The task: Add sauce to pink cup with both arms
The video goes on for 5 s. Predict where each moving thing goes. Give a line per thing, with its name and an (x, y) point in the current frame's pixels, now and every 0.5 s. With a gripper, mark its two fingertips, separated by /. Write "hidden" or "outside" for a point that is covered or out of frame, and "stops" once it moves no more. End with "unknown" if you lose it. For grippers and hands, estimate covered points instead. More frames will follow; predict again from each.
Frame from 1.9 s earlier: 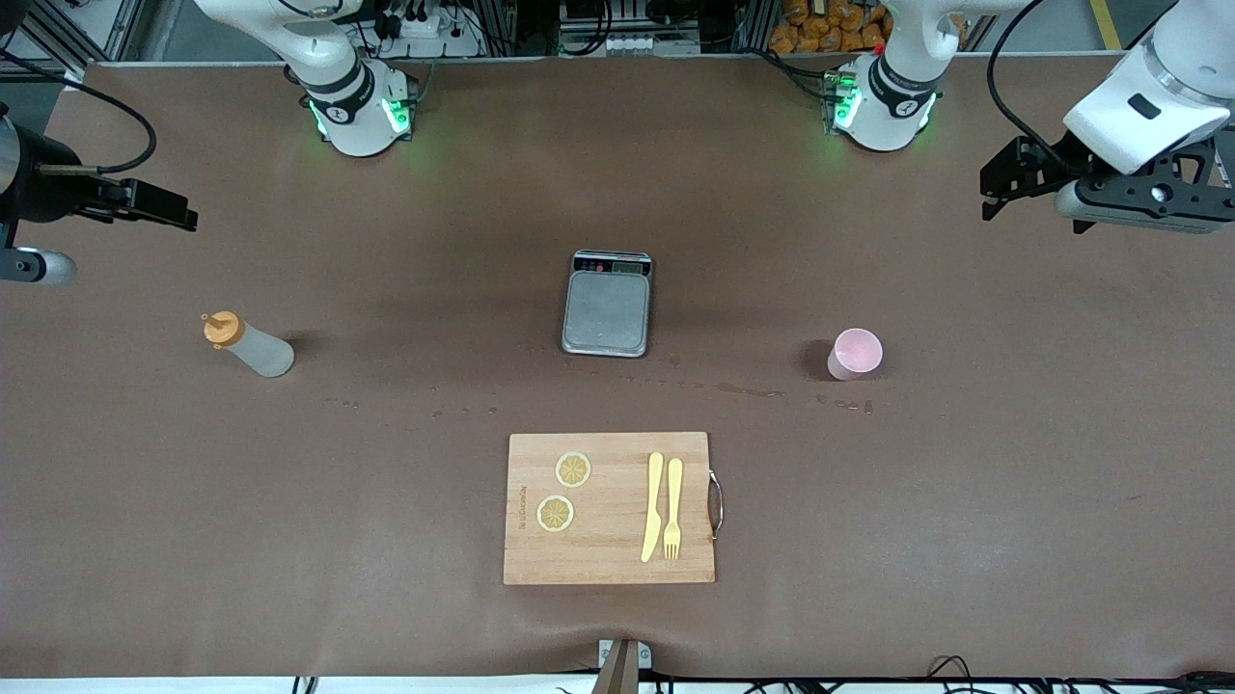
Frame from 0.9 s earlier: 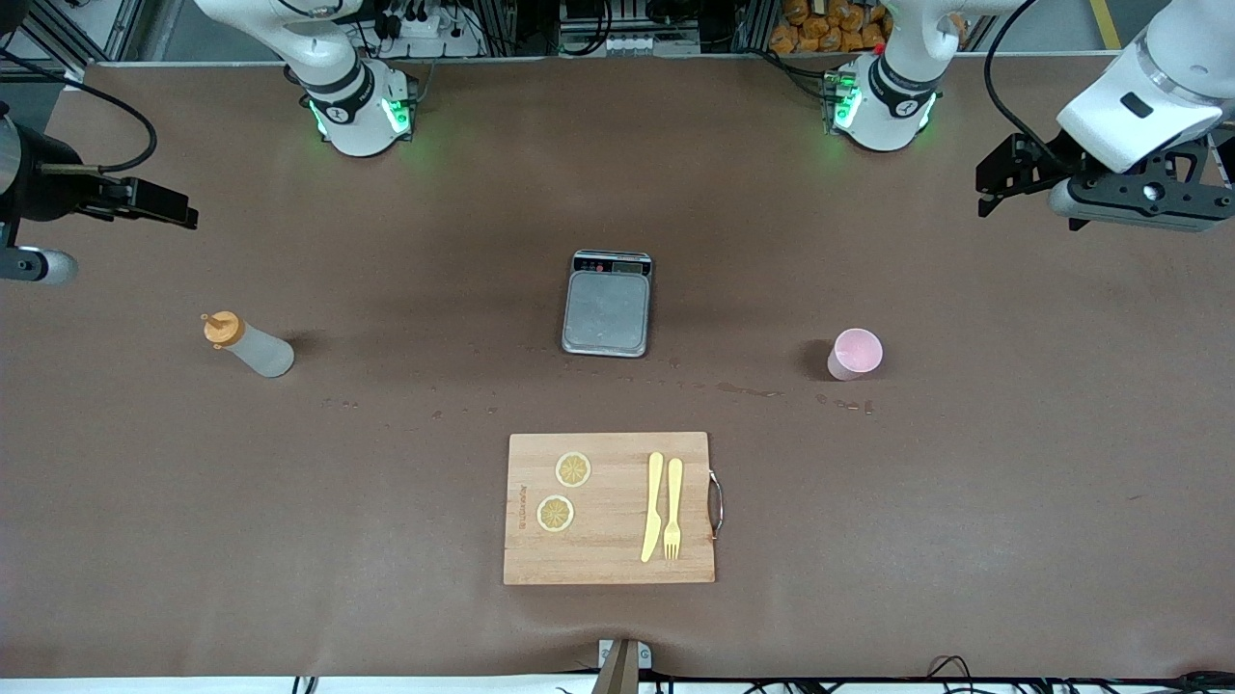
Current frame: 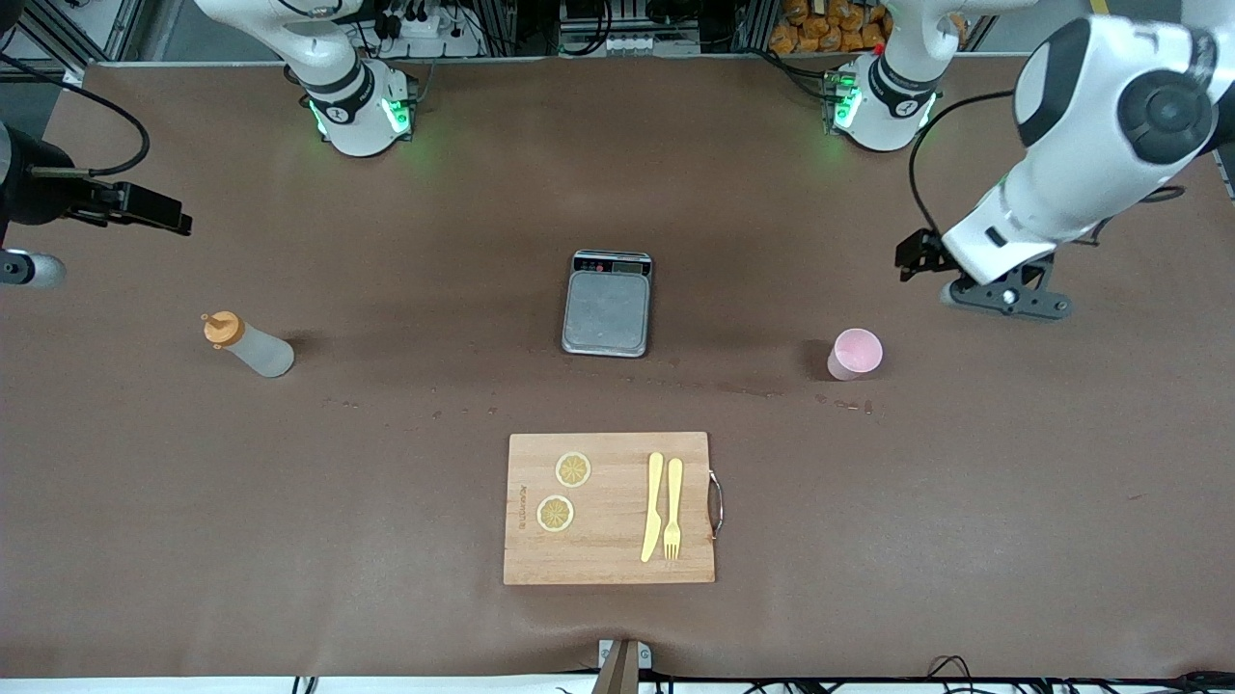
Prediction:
pink cup: (855, 353) (855, 353) (855, 353) (855, 353) (853, 354) (855, 363) (807, 339) hidden hidden hidden hidden
robot's left gripper: (907, 275)/(973, 286) (874, 316)/(933, 325) (863, 344)/(916, 351) (852, 352)/(902, 358) (862, 359)/(876, 361) (872, 370)/(874, 370) (829, 344)/(831, 345) (689, 297)/(691, 297) (620, 287)/(622, 287) (620, 298)/(621, 298) (607, 309)/(632, 309)
robot's right gripper: (111, 218)/(187, 226) (86, 218)/(168, 230) (104, 228)/(198, 241) (30, 240)/(139, 250) outside/(70, 263) outside/(36, 279) outside/(14, 296) (44, 281)/(50, 328) (120, 311)/(109, 359) (182, 324)/(172, 373) (224, 337)/(217, 385)

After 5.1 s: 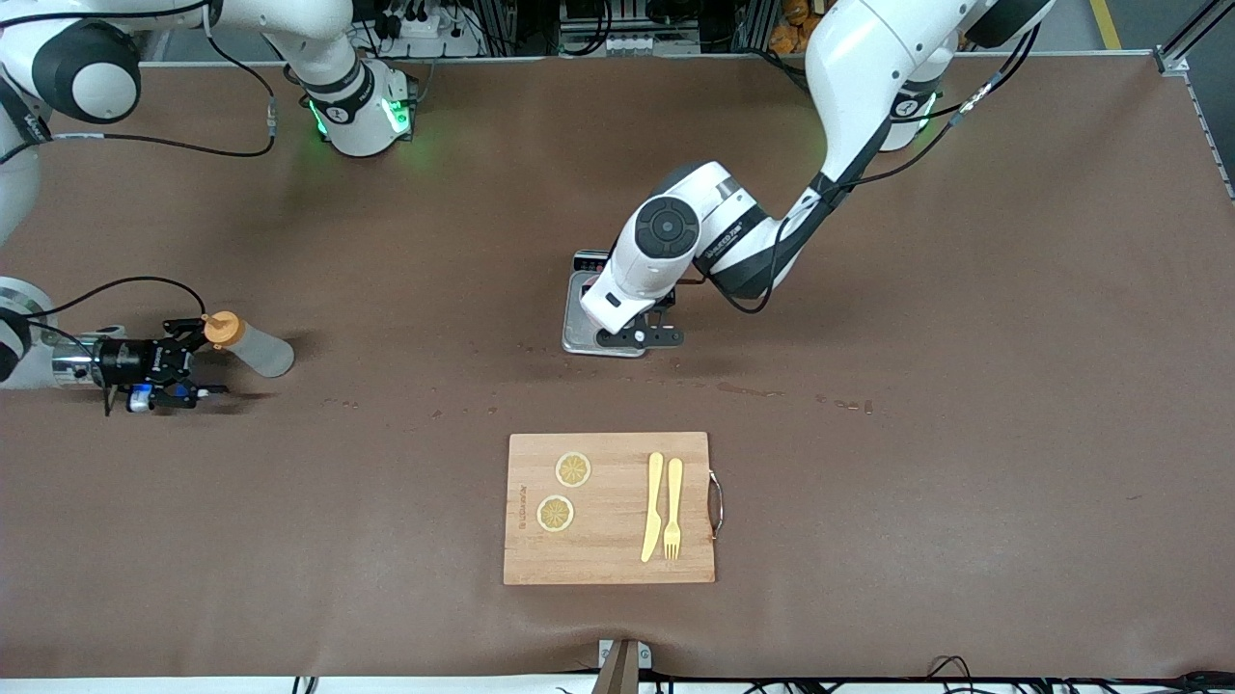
sauce bottle with orange cap: (253, 345) (262, 351) (262, 351) (254, 356) (234, 364) (259, 386) (294, 406) (349, 406) (412, 379) (458, 354) (477, 326)
robot's left gripper: (602, 311)/(636, 311) (619, 315)/(676, 312) (712, 321)/(776, 321) (793, 303)/(862, 309) (901, 279)/(976, 293) (990, 251)/(1071, 265) (1006, 238)/(1091, 251) (1011, 230)/(1099, 243) (1007, 225)/(1093, 238) (996, 226)/(1079, 234) (1001, 227)/(1084, 234)
robot's right gripper: (233, 339)/(226, 387) (251, 342)/(246, 390) (268, 328)/(266, 375) (277, 342)/(276, 366) (261, 354)/(260, 370) (291, 380)/(292, 396) (322, 402)/(322, 419) (373, 406)/(371, 423) (425, 378)/(423, 395) (454, 350)/(452, 367) (458, 321)/(456, 338)

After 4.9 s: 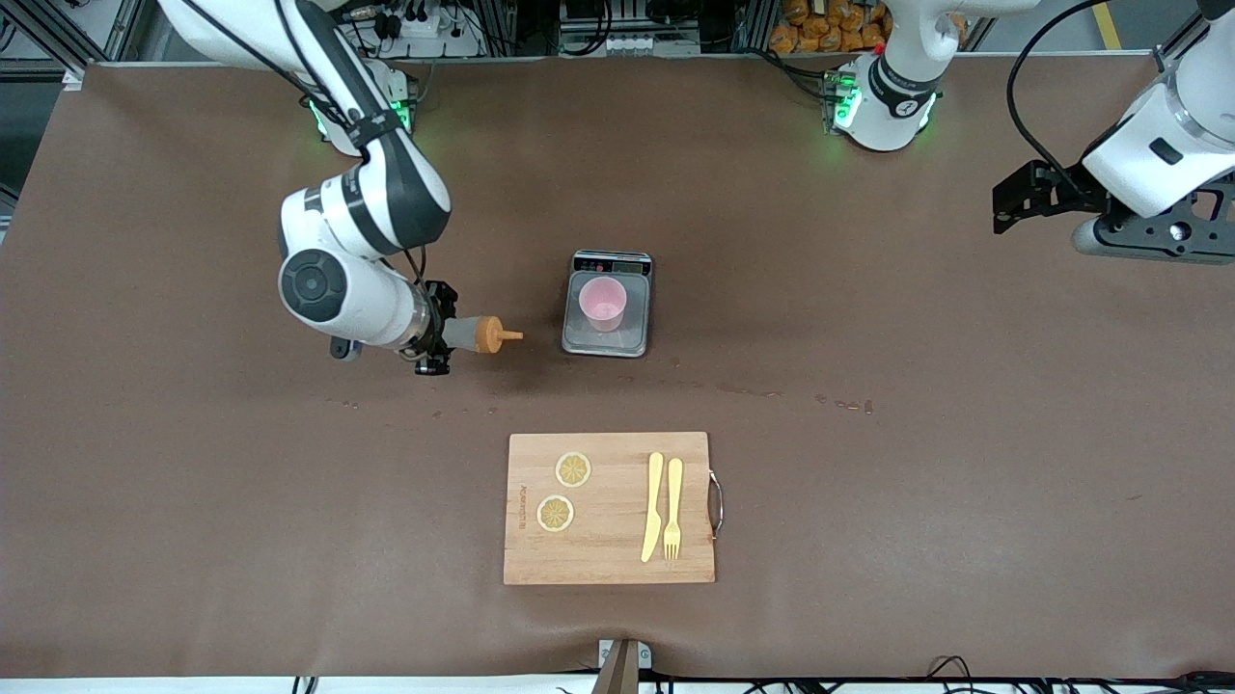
sauce bottle with orange cap: (471, 334) (493, 308) (502, 297) hidden hidden hidden (461, 326) (377, 347) (294, 354) (235, 354) (230, 353)
robot's right gripper: (455, 328)/(453, 345) (469, 297)/(467, 314) (475, 289)/(473, 306) (485, 292)/(483, 308) (495, 287)/(493, 304) (478, 300)/(478, 317) (434, 318)/(435, 336) (375, 342)/(378, 360) (309, 351)/(313, 370) (255, 347)/(259, 365) (255, 344)/(257, 359)

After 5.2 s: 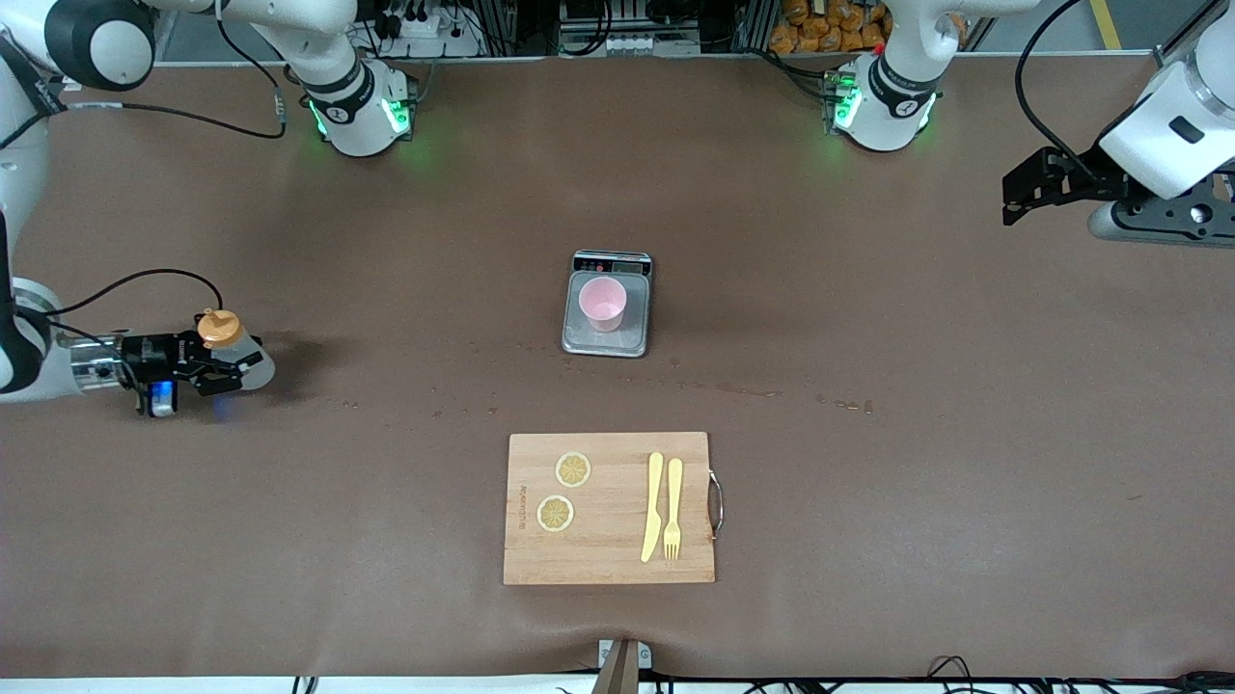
sauce bottle with orange cap: (237, 351) (264, 347) stops
robot's right gripper: (265, 341)/(266, 355) (293, 336)/(294, 349) (284, 329)/(284, 363) (239, 335)/(238, 377) (175, 325)/(183, 368) (138, 328)/(158, 368) (152, 316)/(190, 349) (187, 293)/(247, 323) (65, 274)/(128, 306) (102, 288)/(165, 314) (106, 291)/(167, 316)

